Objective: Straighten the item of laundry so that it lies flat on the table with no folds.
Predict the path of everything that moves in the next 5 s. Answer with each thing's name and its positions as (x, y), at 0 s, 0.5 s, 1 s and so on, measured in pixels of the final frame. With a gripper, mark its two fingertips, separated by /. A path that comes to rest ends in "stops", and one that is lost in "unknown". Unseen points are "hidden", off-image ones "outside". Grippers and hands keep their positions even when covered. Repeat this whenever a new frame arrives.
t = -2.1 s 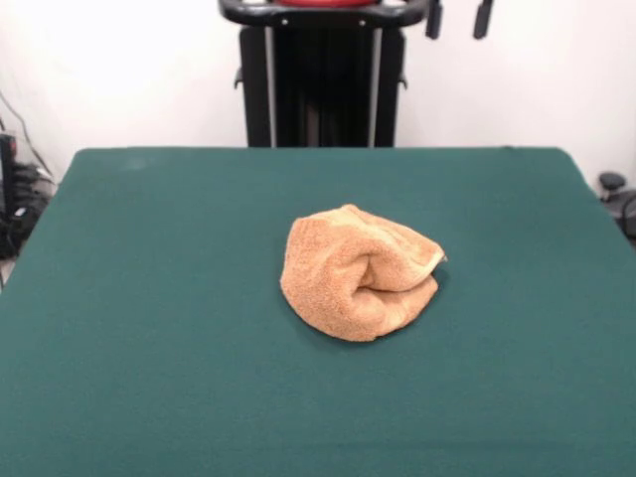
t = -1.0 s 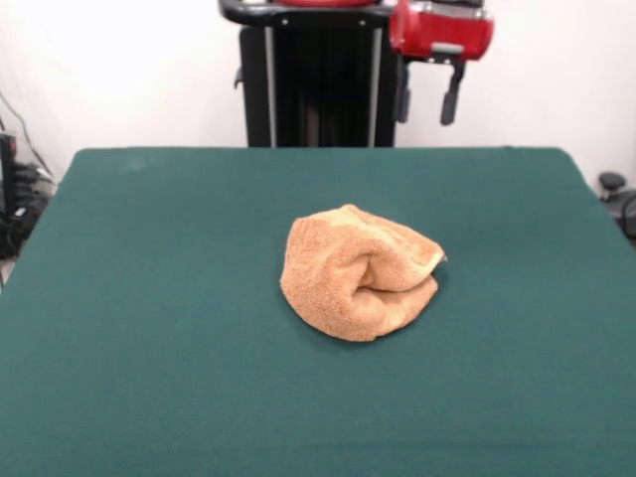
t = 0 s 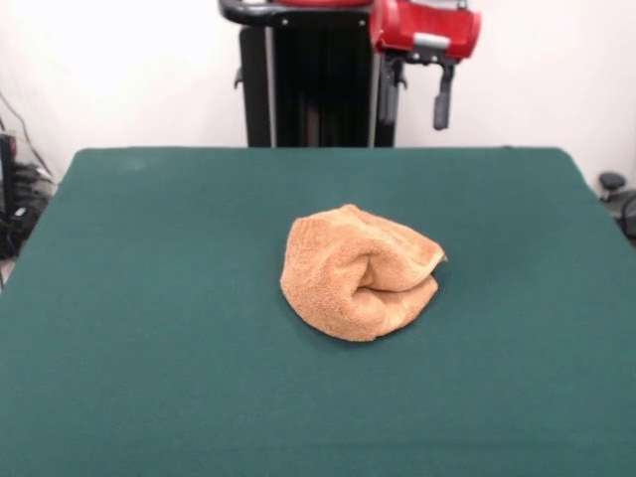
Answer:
red robot gripper with black fingers: (387, 123)/(440, 128) (407, 143)/(459, 146) (413, 159)/(464, 161) (412, 172)/(462, 174) (407, 188)/(455, 190) (402, 200)/(448, 202) (400, 206)/(445, 208) (401, 205)/(446, 207) (407, 203)/(453, 207) (427, 200)/(474, 205) (429, 200)/(476, 205)

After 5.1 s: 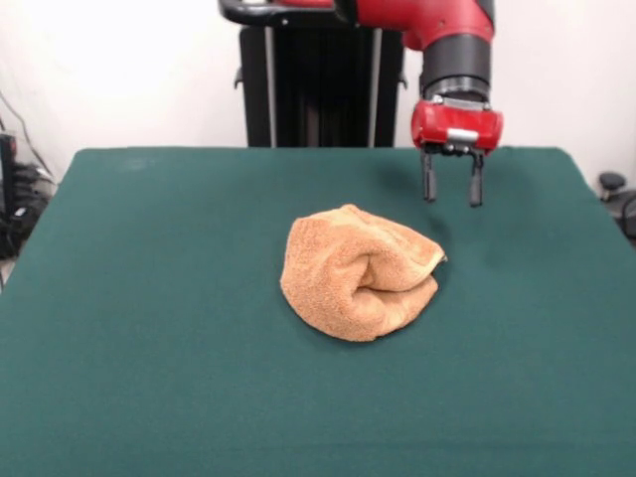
red robot gripper with black fingers: (429, 200)/(476, 205) (419, 199)/(464, 206) (412, 202)/(454, 209) (419, 220)/(459, 226) (422, 233)/(461, 239) (404, 226)/(445, 234) (403, 219)/(443, 229) (408, 221)/(447, 230) (409, 233)/(445, 240) (410, 233)/(444, 242) (404, 227)/(437, 239)

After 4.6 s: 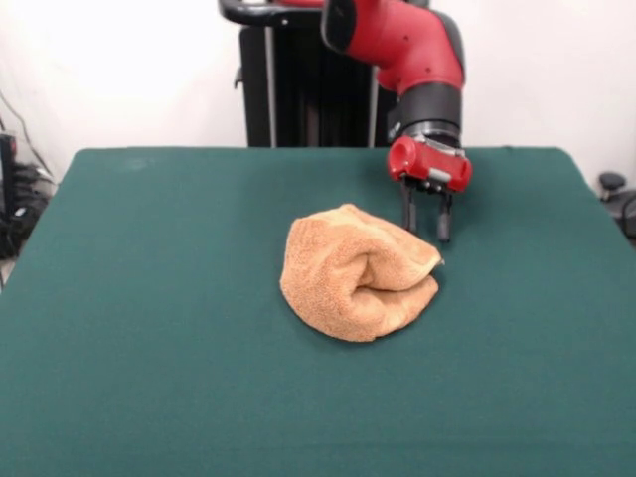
red robot gripper with black fingers: (409, 233)/(443, 241) (403, 226)/(436, 238) (394, 221)/(427, 235) (389, 220)/(423, 235) (390, 220)/(424, 236) (386, 223)/(419, 240) (383, 230)/(416, 247) (388, 238)/(421, 256) (400, 240)/(432, 253) (411, 238)/(444, 248) (417, 234)/(450, 245)

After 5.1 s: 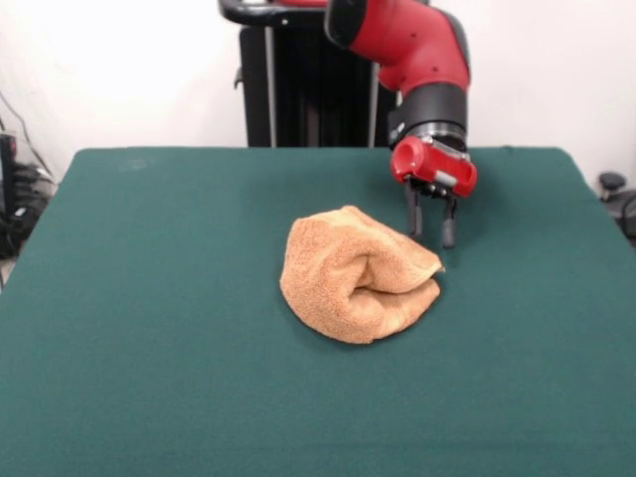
red robot gripper with black fingers: (414, 235)/(448, 246) (408, 235)/(442, 247) (411, 234)/(444, 246) (399, 236)/(431, 251) (387, 235)/(417, 251) (380, 235)/(410, 253) (378, 236)/(409, 254) (381, 235)/(412, 253) (393, 234)/(421, 246) (396, 232)/(423, 242) (390, 233)/(418, 246)

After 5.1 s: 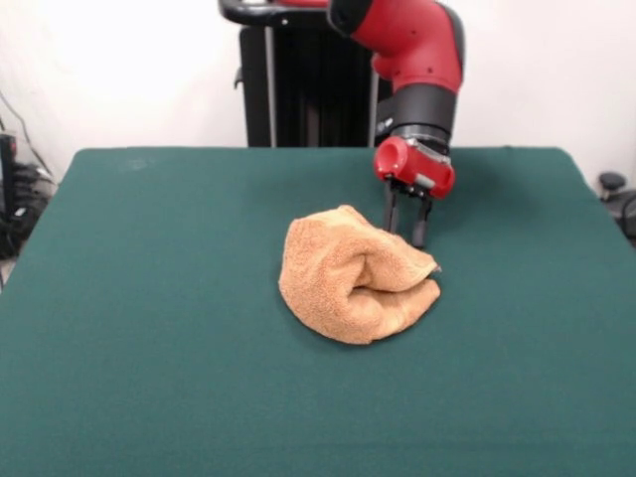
red robot gripper with black fingers: (389, 234)/(417, 246) (394, 234)/(423, 247) (396, 234)/(426, 249) (380, 232)/(412, 250) (372, 232)/(402, 249) (400, 220)/(429, 237) (409, 214)/(439, 231) (401, 212)/(431, 232) (387, 212)/(414, 232) (377, 217)/(403, 236) (365, 222)/(390, 236)

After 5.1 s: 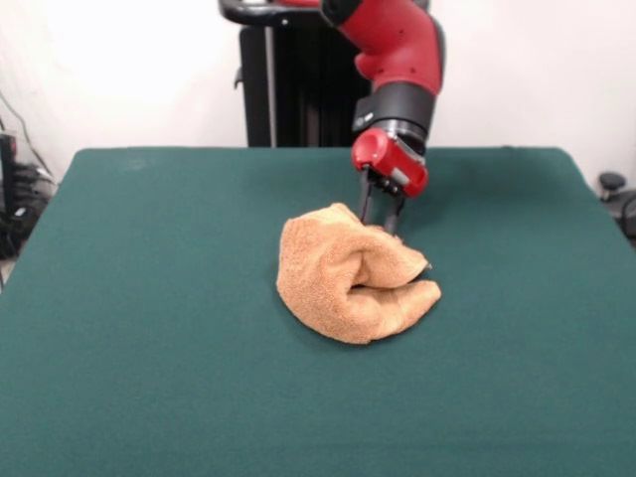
orange towel: (351, 274) (351, 274) (351, 274) (351, 274) (351, 274) (350, 274) (350, 274) (349, 273) (351, 270) (349, 267) (353, 260)
red robot gripper with black fingers: (363, 224)/(388, 236) (362, 224)/(388, 236) (363, 224)/(388, 236) (362, 223)/(387, 236) (360, 223)/(386, 235) (361, 224)/(380, 232) (365, 227)/(375, 229) (362, 224)/(372, 225) (365, 214)/(374, 211) (360, 213)/(370, 207) (372, 208)/(382, 202)

